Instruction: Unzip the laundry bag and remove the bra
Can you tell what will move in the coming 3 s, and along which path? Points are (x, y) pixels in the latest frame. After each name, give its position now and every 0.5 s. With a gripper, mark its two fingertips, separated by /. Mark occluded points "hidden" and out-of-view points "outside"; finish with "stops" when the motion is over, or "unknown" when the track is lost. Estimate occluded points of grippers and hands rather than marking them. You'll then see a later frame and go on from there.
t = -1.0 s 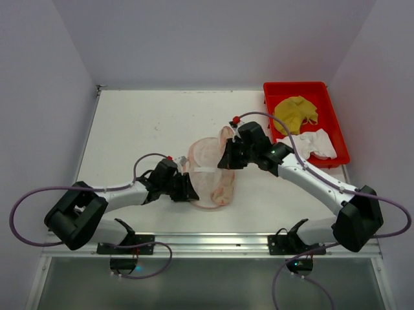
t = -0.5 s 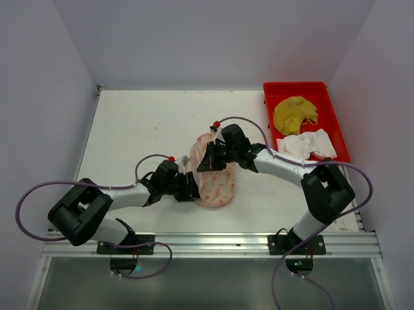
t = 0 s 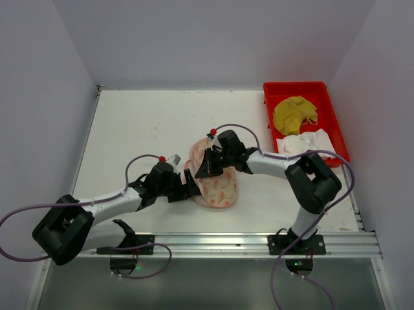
robot's left gripper: (187, 197)/(202, 193) (173, 201)/(189, 196) (166, 186)/(182, 180) (137, 150)/(157, 142) (92, 131)/(120, 125) (81, 152)/(109, 144) (87, 157)/(114, 150)
robot's right gripper: (196, 177)/(196, 177) (192, 174)/(194, 175) (191, 160)/(204, 161) (274, 115)/(295, 121) (309, 139)/(337, 141) (315, 163)/(343, 162) (312, 166)/(340, 164)

